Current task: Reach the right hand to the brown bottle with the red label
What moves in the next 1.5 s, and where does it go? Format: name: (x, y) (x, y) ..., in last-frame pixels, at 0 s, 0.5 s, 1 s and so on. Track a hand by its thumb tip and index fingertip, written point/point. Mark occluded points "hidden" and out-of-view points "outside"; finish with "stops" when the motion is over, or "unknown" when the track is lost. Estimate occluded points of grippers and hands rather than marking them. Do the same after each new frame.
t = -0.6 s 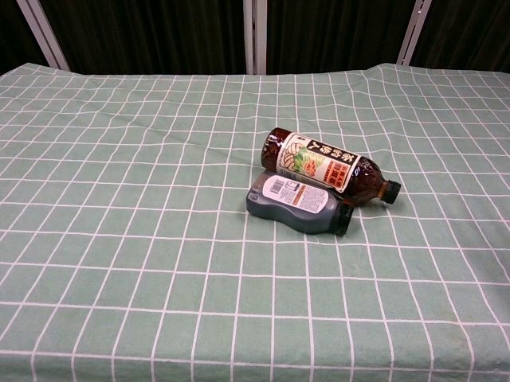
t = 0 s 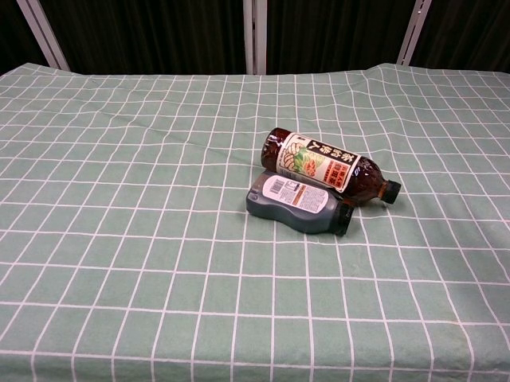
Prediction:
brown bottle with red label: (325, 166) (325, 166) (328, 164) (332, 158)
robot hand: outside (354, 163)/(331, 82) (313, 171)/(298, 98) (306, 170)/(295, 109)

